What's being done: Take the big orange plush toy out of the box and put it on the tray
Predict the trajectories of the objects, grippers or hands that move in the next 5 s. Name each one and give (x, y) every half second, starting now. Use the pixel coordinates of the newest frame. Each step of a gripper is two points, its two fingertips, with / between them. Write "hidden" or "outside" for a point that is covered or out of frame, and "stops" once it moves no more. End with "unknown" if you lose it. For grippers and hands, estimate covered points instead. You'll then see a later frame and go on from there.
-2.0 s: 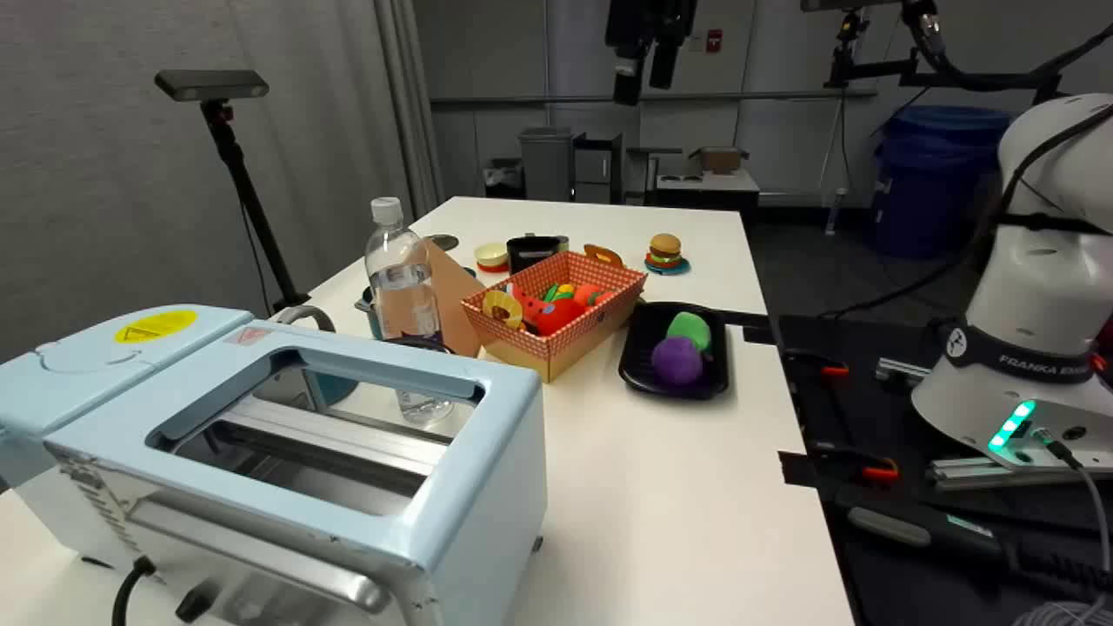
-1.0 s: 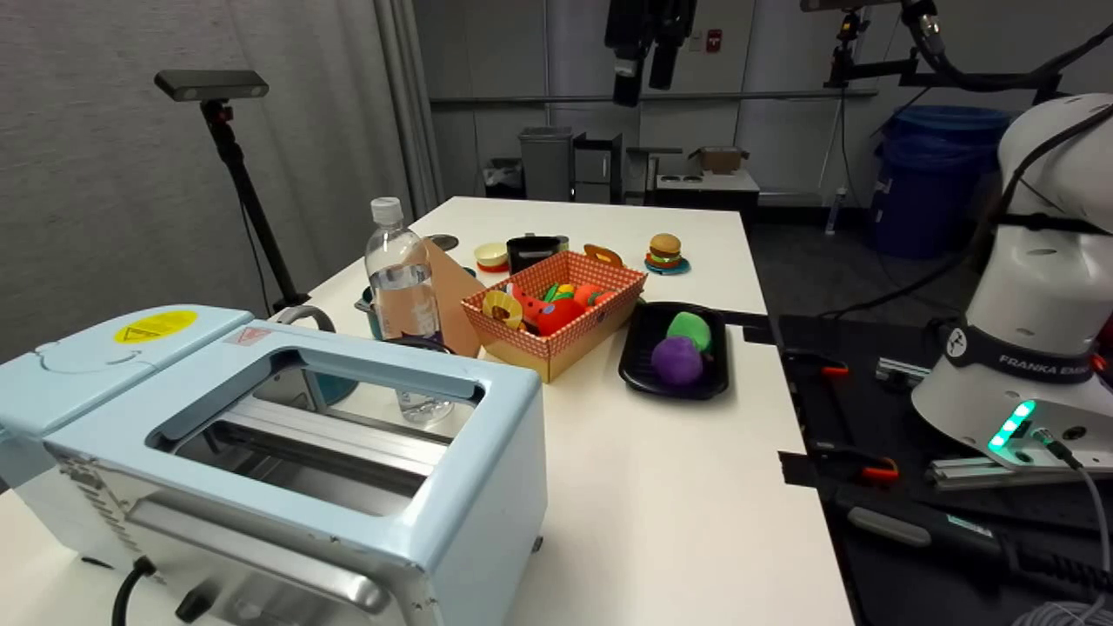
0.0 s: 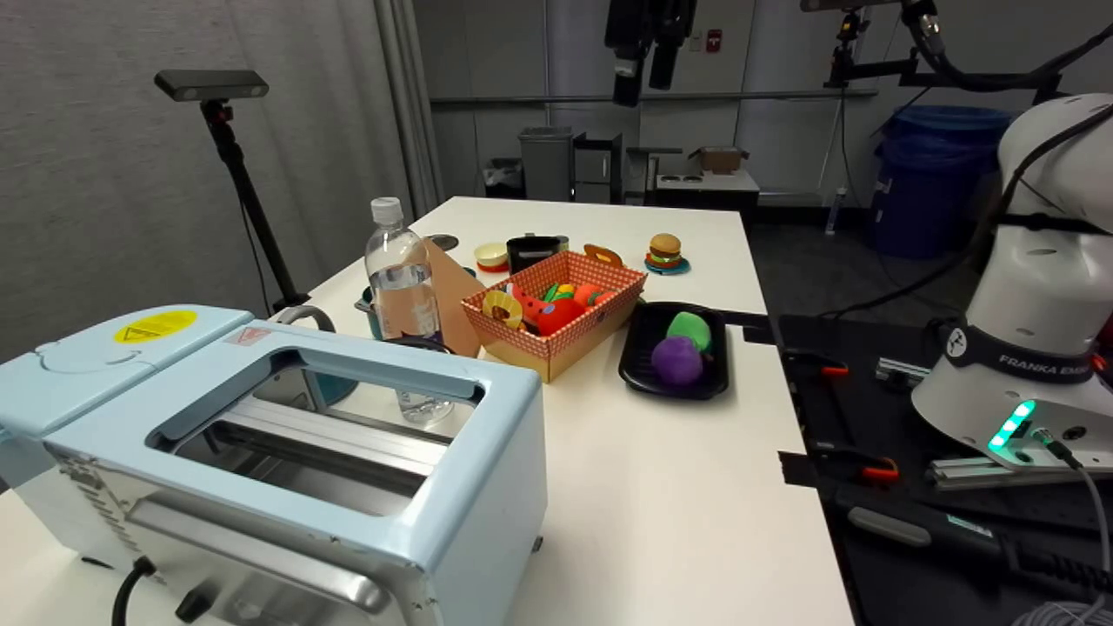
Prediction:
gripper: (658, 86)/(626, 103) (658, 86)/(626, 103) (658, 86)/(626, 103) (658, 86)/(626, 103) (658, 97)/(627, 116) (657, 125)/(628, 148) (638, 150)/(604, 176) (617, 190)/(581, 220) (605, 224)/(567, 255) (589, 227)/(549, 255) (591, 236)/(552, 262)

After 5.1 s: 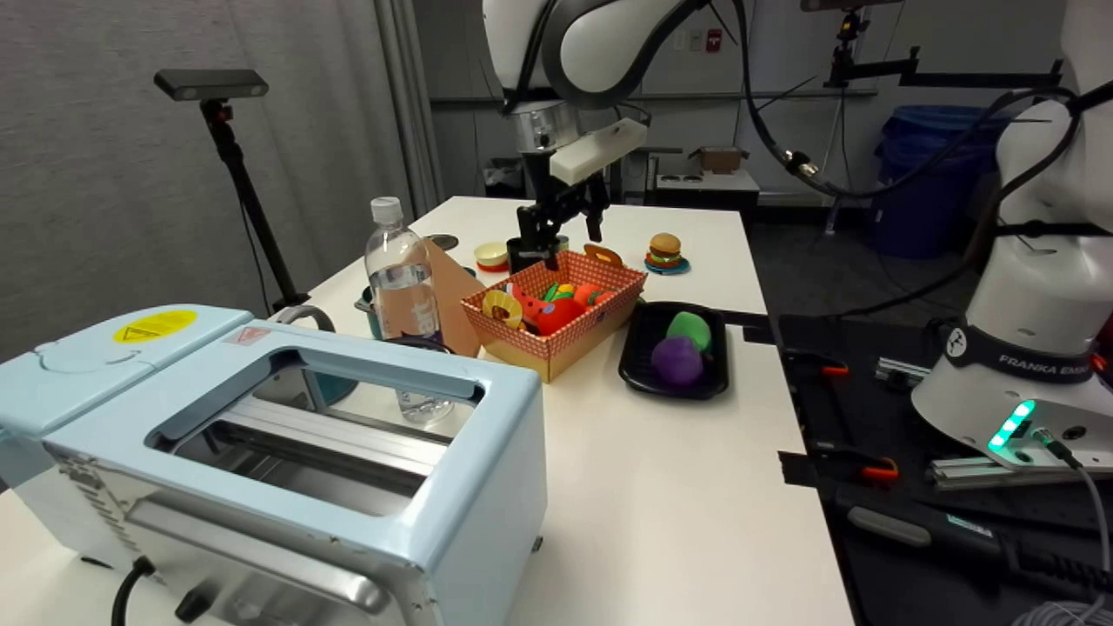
big red-orange plush toy: (560, 320) (561, 320) (574, 327) (575, 328) (572, 329) (570, 333) (567, 337) (547, 310) (549, 226) (615, 154) (703, 90)
gripper: (594, 240)/(555, 267) (599, 270)/(564, 302) (606, 312)/(576, 351) (603, 321)/(573, 362) (591, 312)/(560, 351) (592, 321)/(562, 359) (584, 339)/(568, 361) (562, 326)/(556, 334) (554, 244)/(554, 244) (613, 172)/(613, 172) (714, 114)/(715, 115)

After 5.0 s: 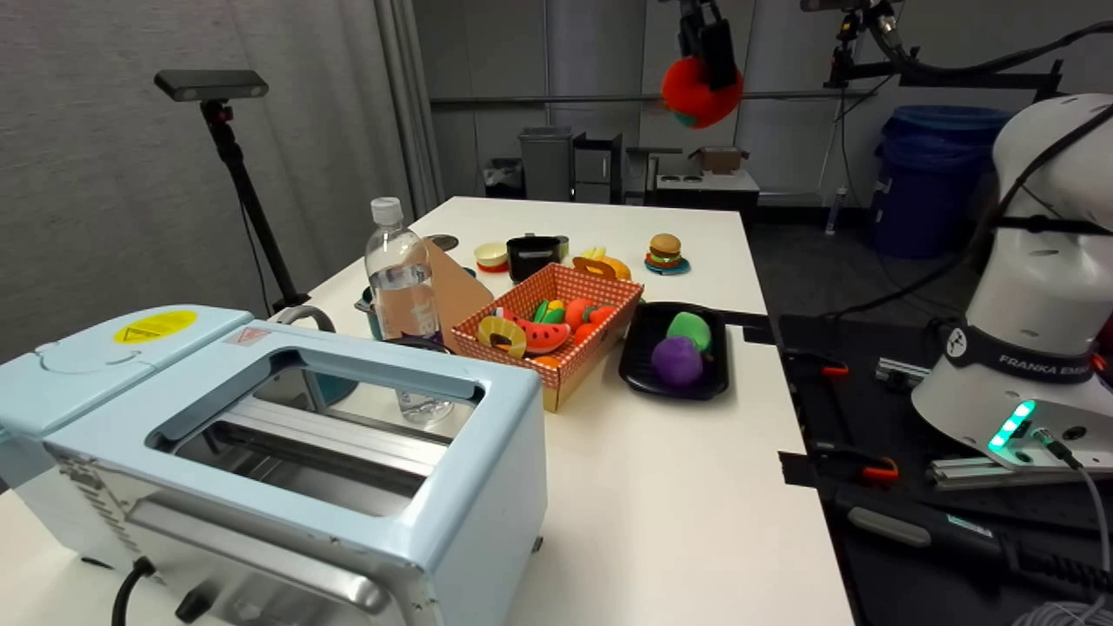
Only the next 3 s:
big red-orange plush toy: (703, 90) (748, 125) (848, 311) (1034, 496) (1051, 518) stops
gripper: (714, 114)/(715, 115) (757, 93)/(781, 95) (758, 110)/(801, 116) (761, 128)/(814, 137) stops

